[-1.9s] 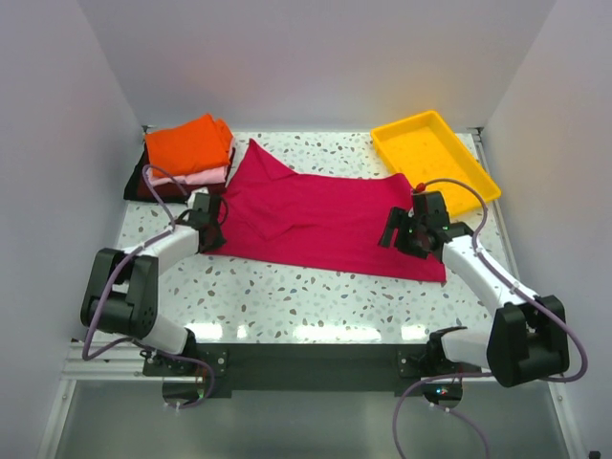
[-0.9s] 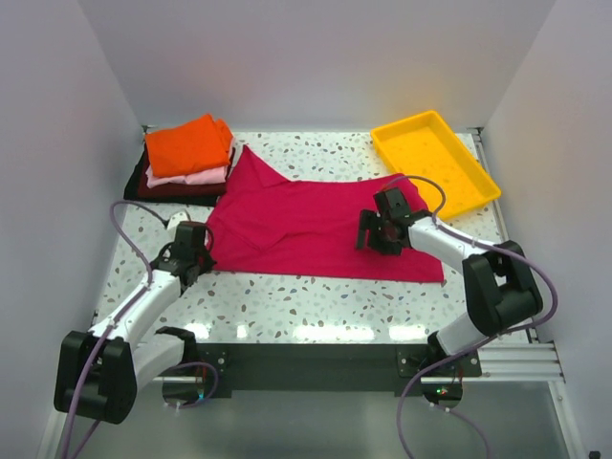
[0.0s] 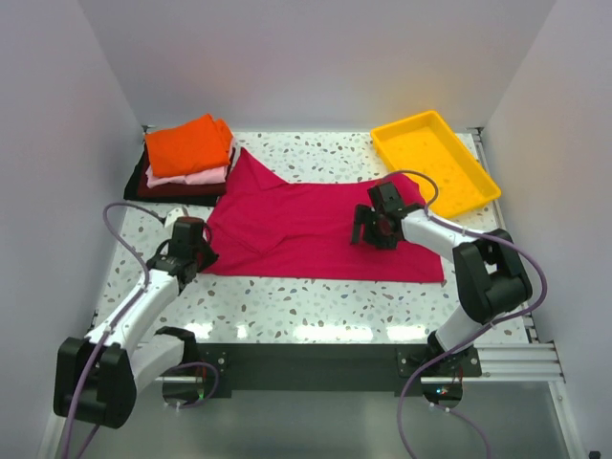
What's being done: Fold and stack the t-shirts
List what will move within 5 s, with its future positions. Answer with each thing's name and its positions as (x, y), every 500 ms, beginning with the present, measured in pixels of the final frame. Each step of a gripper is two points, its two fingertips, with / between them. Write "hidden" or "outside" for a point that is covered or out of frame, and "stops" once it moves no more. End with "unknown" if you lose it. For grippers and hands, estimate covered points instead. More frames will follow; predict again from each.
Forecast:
crimson t-shirt: (318, 228) (318, 228) (318, 228) (320, 239) (323, 248) (316, 253) (307, 256) stops
robot's left gripper: (208, 256)/(212, 254) (211, 269)/(211, 269) (207, 278)/(207, 278) (203, 261)/(203, 261) (216, 261)/(216, 261) (204, 263)/(204, 263) (193, 255)/(193, 255) (200, 234)/(200, 234) (203, 219)/(203, 219) (194, 219)/(194, 219) (192, 219)/(192, 219)
robot's right gripper: (352, 242)/(375, 246) (353, 246)/(376, 250) (353, 249)/(376, 252) (355, 268)/(379, 271) (354, 281)/(378, 284) (339, 289)/(364, 289) (330, 296)/(356, 294) (263, 269)/(286, 262) (242, 269)/(259, 260) (237, 267)/(250, 259) (245, 258)/(247, 257)

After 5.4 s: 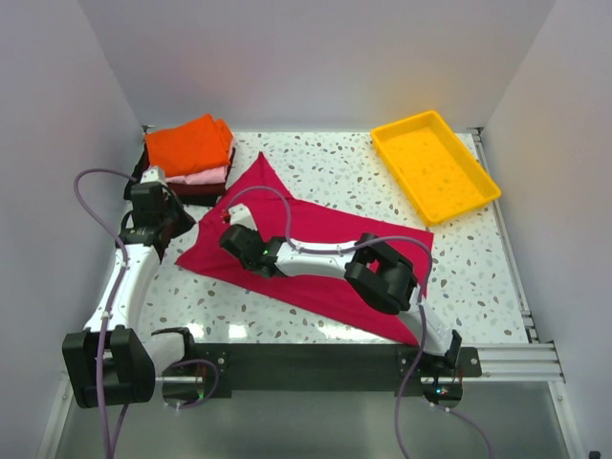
crimson t-shirt: (305, 256) (305, 256) (305, 256) (305, 256) (305, 256) (305, 256) (307, 256) (309, 255) (316, 262) (320, 276) (323, 282)
robot's left gripper: (192, 219)/(192, 219) (192, 220)/(192, 220) (194, 221)/(194, 221) (194, 222)/(194, 222) (196, 223)/(196, 223) (201, 222)/(201, 222) (240, 230)/(240, 230) (251, 245)/(251, 245) (258, 261)/(258, 261) (257, 281)/(257, 281) (262, 294)/(262, 294)
robot's right gripper: (250, 250)/(250, 250) (274, 225)/(274, 225) (279, 225)/(279, 225) (285, 231)/(285, 231) (288, 230)/(304, 230) (313, 216)/(339, 217) (359, 252)/(389, 257) (373, 264)/(402, 274) (377, 255)/(404, 268) (390, 266)/(417, 281) (397, 264)/(424, 279)

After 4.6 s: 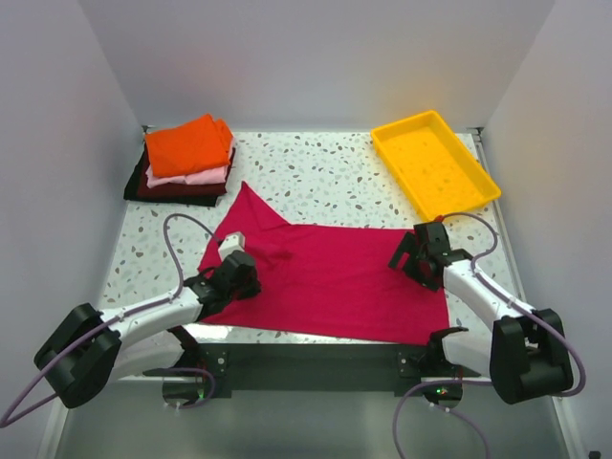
robot's left gripper: (259, 284)/(259, 284) (263, 296)/(263, 296) (259, 297)/(259, 297) (236, 229)/(244, 226) (232, 205)/(237, 203) (238, 208)/(245, 206) (246, 209)/(246, 209) (244, 198)/(244, 198) stops
robot's right gripper: (392, 266)/(419, 281) (397, 263)/(424, 279) (401, 264)/(429, 279) (410, 249)/(440, 263) (406, 252)/(436, 266) (405, 254)/(435, 267) (408, 252)/(438, 266) (414, 239)/(437, 250) (420, 230)/(440, 239) (422, 222)/(439, 230) (431, 232)/(434, 233)

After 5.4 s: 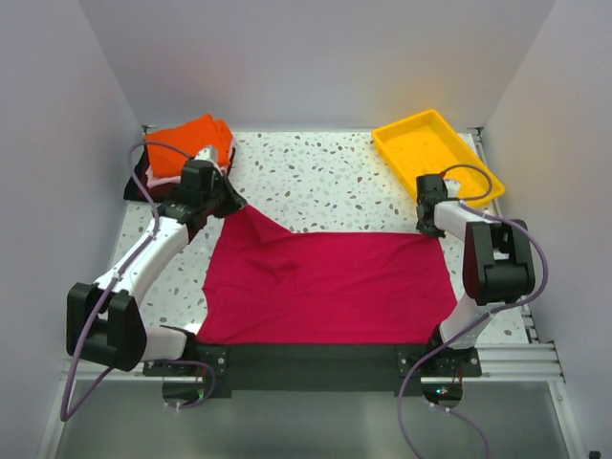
crimson t-shirt: (325, 285) (327, 287) (329, 293) (329, 298) stops
robot's left gripper: (245, 202)/(245, 202) (246, 211)/(246, 211) (243, 225)/(243, 225) (239, 247)/(239, 247) (225, 278)/(242, 272) (220, 275)/(244, 266) (211, 262)/(232, 254) (213, 273)/(230, 266) (218, 269)/(228, 265) stops
robot's right gripper: (434, 234)/(434, 234) (440, 237)/(441, 237) (441, 254)/(441, 255) (445, 264)/(445, 264) (443, 264)/(456, 269) (379, 250)/(399, 250) (279, 284)/(294, 279) (269, 292)/(281, 287) (273, 293)/(283, 289) (275, 295)/(285, 291) (279, 293)/(281, 292)

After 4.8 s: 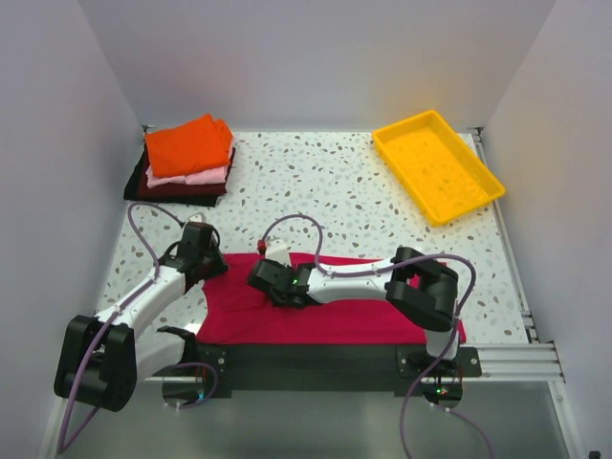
robot's left gripper: (220, 268)/(225, 266) (220, 269)/(224, 267) (219, 264)/(222, 263) (218, 262)/(221, 261) (218, 263)/(220, 262) (218, 260)/(220, 259) (212, 251)/(222, 247) (212, 246)/(224, 242) (258, 267)/(281, 268) (279, 273)/(302, 278) (281, 277)/(300, 282)
robot's right gripper: (276, 295)/(283, 292) (280, 292)/(280, 292) (283, 293)/(283, 293) (285, 296)/(285, 296) (289, 296)/(289, 296) (285, 302)/(286, 302) (299, 302)/(316, 295) (358, 266)/(376, 266) (410, 266)/(434, 278) (419, 265)/(444, 285) (424, 270)/(449, 294)

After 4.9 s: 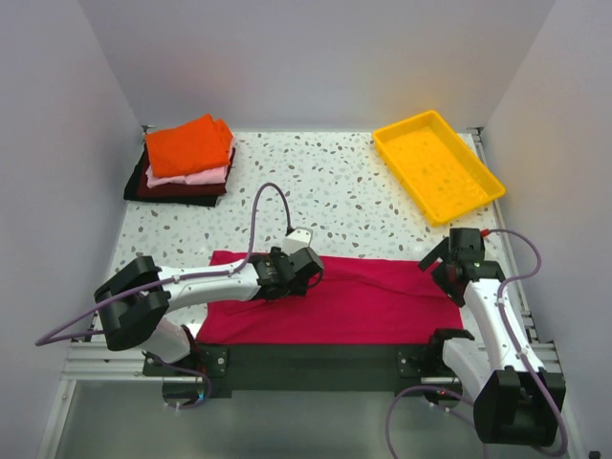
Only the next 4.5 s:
robot's left gripper: (281, 277)/(300, 282) (286, 281)/(294, 283) (289, 286)/(289, 286) (295, 290)/(295, 290) (284, 298)/(284, 298) stops
robot's right gripper: (424, 270)/(449, 294) (425, 274)/(449, 299) (429, 276)/(451, 302) (430, 277)/(453, 303) (432, 278)/(454, 305) (433, 285)/(449, 306) (438, 288)/(449, 302) stops

